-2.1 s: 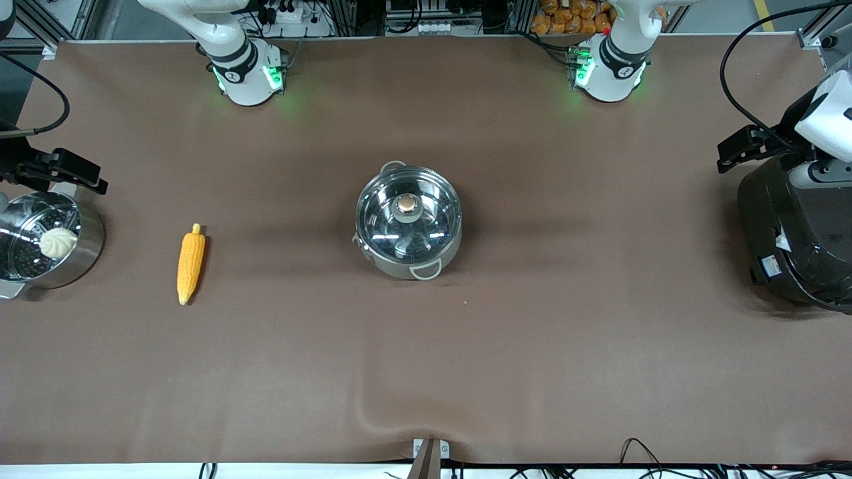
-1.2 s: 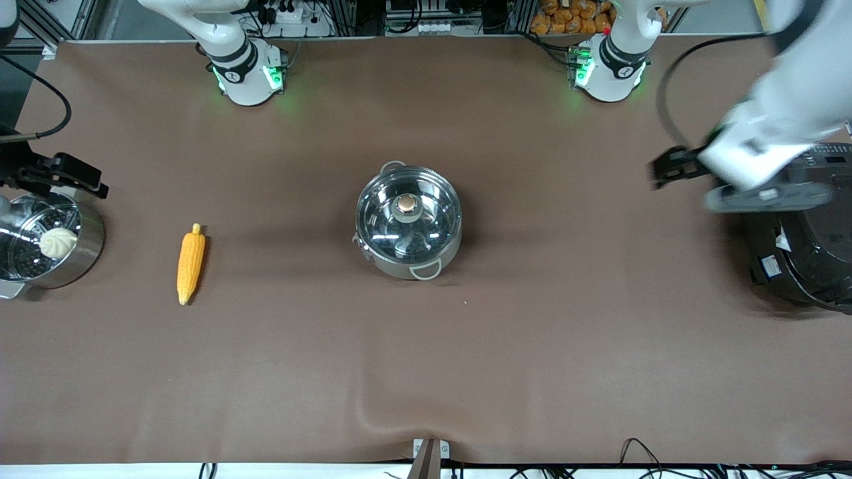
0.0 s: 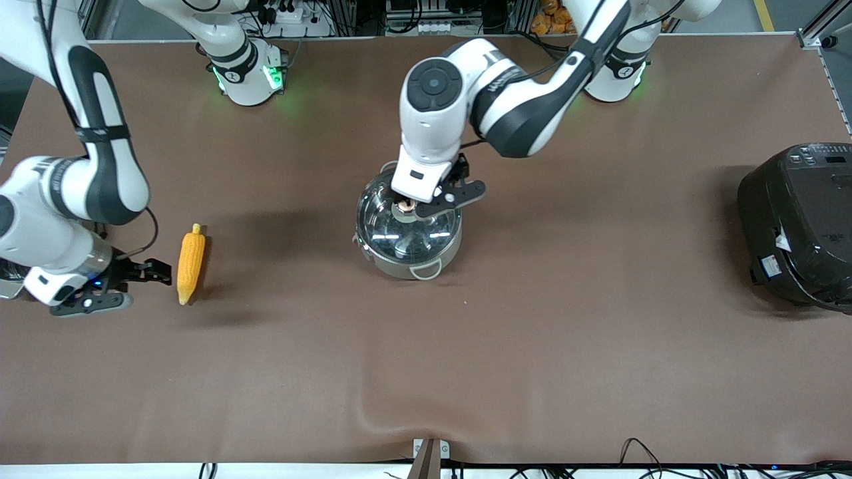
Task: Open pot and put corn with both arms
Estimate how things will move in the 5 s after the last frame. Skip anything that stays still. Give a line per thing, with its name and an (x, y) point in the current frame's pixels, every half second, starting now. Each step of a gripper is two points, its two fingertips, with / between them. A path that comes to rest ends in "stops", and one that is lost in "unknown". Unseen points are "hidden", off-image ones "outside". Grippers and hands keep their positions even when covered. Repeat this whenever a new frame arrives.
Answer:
yellow corn cob: (190, 263) (190, 263) (190, 263) (191, 264) (191, 265) (192, 266) (182, 267) (183, 269) (230, 254) (308, 227) (372, 221)
glass pot lid: (407, 213) (407, 213) (407, 213) (407, 213) (407, 213) (407, 213) (411, 213) (461, 217) (558, 227) (612, 232) (604, 234)
robot's left gripper: (408, 202)/(448, 187) (393, 212)/(430, 197) (387, 211)/(425, 197) (391, 213)/(425, 200) (396, 213)/(421, 203) (396, 213)/(415, 206) (393, 212)/(413, 205) (438, 206)/(460, 196) (568, 231)/(590, 223) (611, 236)/(630, 229) (598, 235)/(616, 229)
robot's right gripper: (124, 287)/(165, 281) (154, 278)/(190, 272) (164, 273)/(199, 268) (165, 266)/(199, 261) (175, 264)/(204, 260) (185, 266)/(198, 264) (182, 267)/(195, 265) (169, 273)/(184, 271) (212, 252)/(229, 252) (306, 222)/(323, 223) (372, 218)/(388, 220)

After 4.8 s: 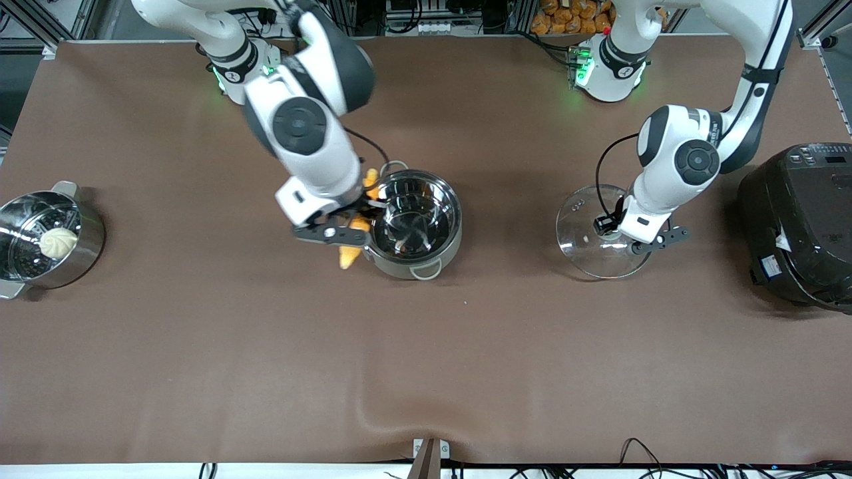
yellow corn cob: (359, 220) (394, 223) (407, 222) (414, 218) stops
robot's left gripper: (601, 233)/(619, 227) (601, 238)/(617, 232) (601, 239)/(619, 233) (608, 243)/(640, 231) (630, 239)/(666, 227) (642, 238)/(681, 225) (669, 223)/(712, 209) (694, 205)/(742, 195) (707, 189)/(759, 180) (714, 180)/(768, 172) (706, 174)/(761, 166)
robot's right gripper: (352, 218)/(369, 220) (387, 221)/(403, 223) (402, 223)/(416, 225) (405, 217)/(420, 219) (399, 212)/(429, 217) (369, 224)/(408, 233) (196, 201)/(243, 208) (58, 197)/(111, 197) (40, 189)/(94, 188) stops

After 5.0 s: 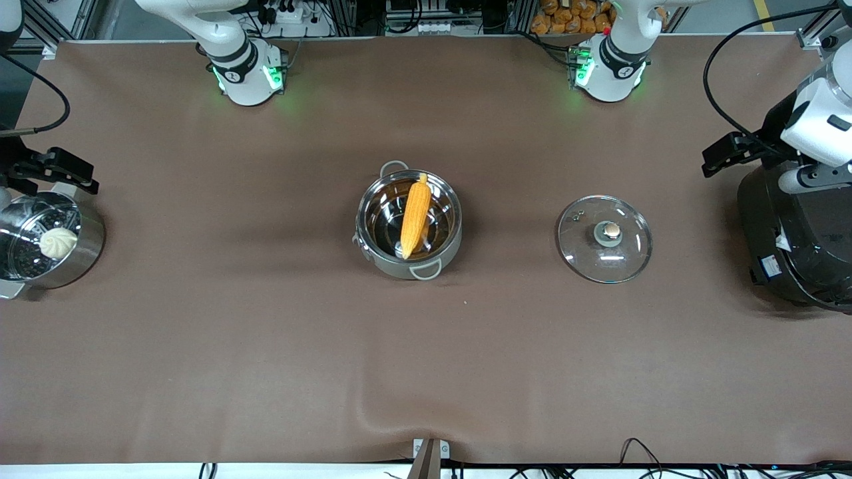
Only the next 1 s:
robot's left gripper: (707, 173)/(761, 165) (721, 165)/(777, 161) (731, 163)/(789, 161)
robot's right gripper: (38, 191)/(94, 189) (49, 185)/(103, 182) (49, 177)/(103, 174)

